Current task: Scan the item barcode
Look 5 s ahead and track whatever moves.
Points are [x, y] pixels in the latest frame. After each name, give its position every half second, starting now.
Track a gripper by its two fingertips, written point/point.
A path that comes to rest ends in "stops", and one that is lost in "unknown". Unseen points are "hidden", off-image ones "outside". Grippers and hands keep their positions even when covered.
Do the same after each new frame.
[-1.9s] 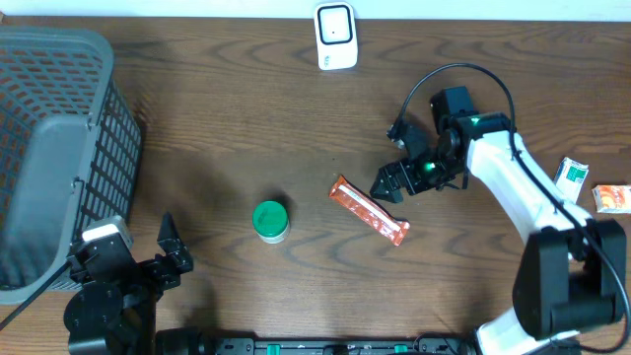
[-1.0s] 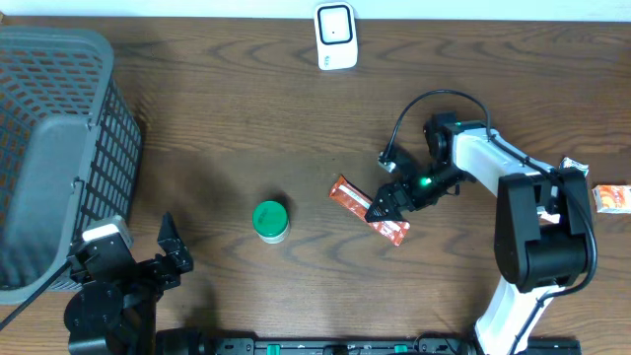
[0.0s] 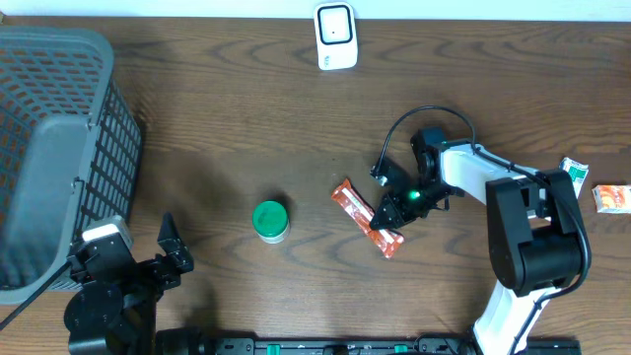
red snack bar: [368, 218] [365, 211] [362, 205] [359, 198] [365, 128] [357, 35] [360, 22] [359, 43] [355, 66] hidden hidden
robot's right gripper: [374, 227]/[374, 227] [377, 217]/[377, 217] [369, 206]/[369, 206] [366, 211]/[366, 211] [372, 149]/[372, 149] [372, 62]/[372, 62] [375, 42]/[375, 42] [359, 38]/[359, 38] [359, 70]/[359, 70] [374, 110]/[374, 110] [490, 128]/[490, 128]

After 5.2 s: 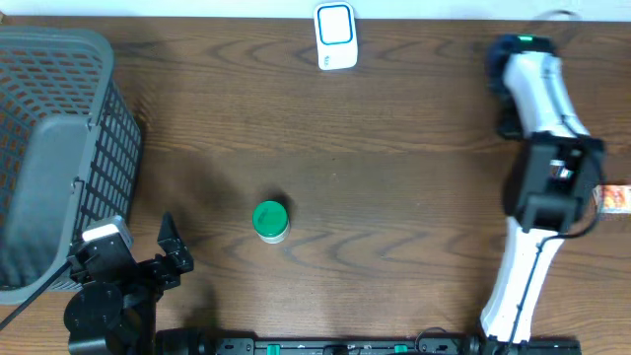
robot's right gripper: [546, 147]/[546, 147] [561, 167]/[598, 174] [482, 117]/[531, 134] [324, 146]/[367, 174] [269, 163]/[294, 208] [263, 182]/[285, 223] [260, 190]/[284, 229] [262, 183]/[291, 223] [267, 189]/[297, 229] [264, 202]/[293, 240] [269, 215]/[292, 237]

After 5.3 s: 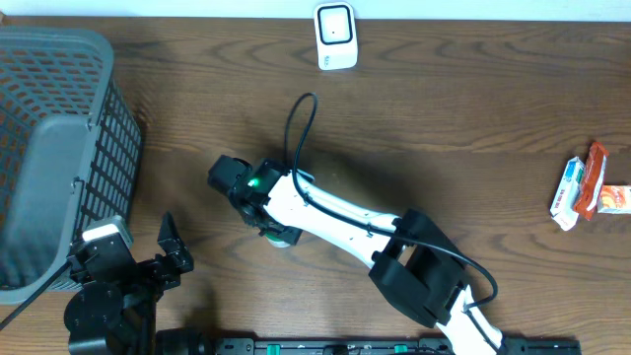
white jar with green lid: [279, 226] [293, 220] [308, 216] hidden hidden hidden [299, 204] stops
robot's right gripper: [269, 219]/[294, 231] [286, 217]/[319, 193] [281, 200]/[330, 188] [290, 186]/[324, 220] [290, 206]/[315, 239] [292, 210]/[314, 226] [294, 224]/[326, 205] [283, 215]/[332, 202] [276, 184]/[314, 217] [280, 190]/[310, 224] [285, 199]/[307, 216]

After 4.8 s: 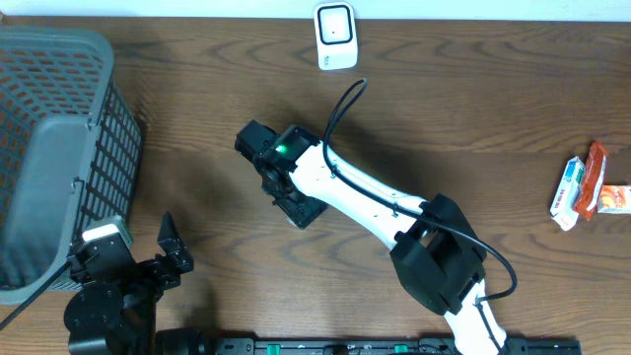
white jar with green lid: [299, 205] [303, 203] [305, 201] [307, 199] [307, 199] [307, 199] [307, 200] [309, 205] [322, 209] [330, 210] [322, 160]
robot's right gripper: [285, 196]/[306, 218] [290, 204]/[319, 205] [293, 209]/[336, 190] [280, 189]/[327, 206] [286, 183]/[324, 213] [284, 188]/[320, 218] [293, 199]/[320, 221] [289, 209]/[315, 221] [306, 223]/[336, 229] [314, 216]/[344, 221] [308, 178]/[338, 179]

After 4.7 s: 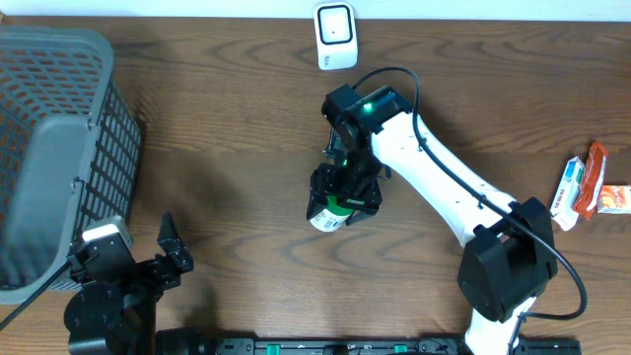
red snack bar: [592, 179] [592, 179] [592, 179] [592, 179] [592, 179] [592, 179] [592, 179] [592, 179] [593, 180] [601, 183] [610, 186]
white jar with green lid: [332, 210] [315, 126] [321, 61] [331, 18] [329, 17] [342, 23] [357, 28] hidden [534, 119] [546, 130] [559, 142]
robot's right gripper: [312, 216]/[343, 221] [301, 134]/[330, 133] [303, 47]/[334, 41] [326, 7]/[357, 5] [316, 26]/[344, 24] [323, 26]/[350, 24] [356, 30]/[385, 24] [486, 79]/[516, 90] [520, 121]/[545, 139] [514, 146]/[537, 164] [550, 158]/[581, 192]

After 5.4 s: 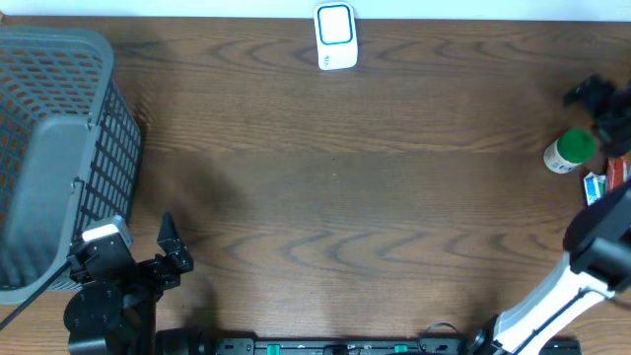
robot's left gripper: [109, 235]/[168, 216] [109, 235]/[168, 216] [109, 235]/[168, 216] [109, 235]/[168, 216] [109, 235]/[168, 216] [109, 235]/[168, 216] [109, 235]/[168, 216] [109, 235]/[168, 216] [109, 235]/[168, 216] [109, 235]/[168, 216] [126, 214]/[181, 200]
robot's right gripper: [568, 109]/[600, 147] [592, 64]/outside [464, 120]/[531, 116] [563, 63]/outside [601, 107]/outside [551, 159]/[604, 180] [532, 184]/[579, 203] [515, 190]/[559, 214] [509, 194]/[552, 219] stops

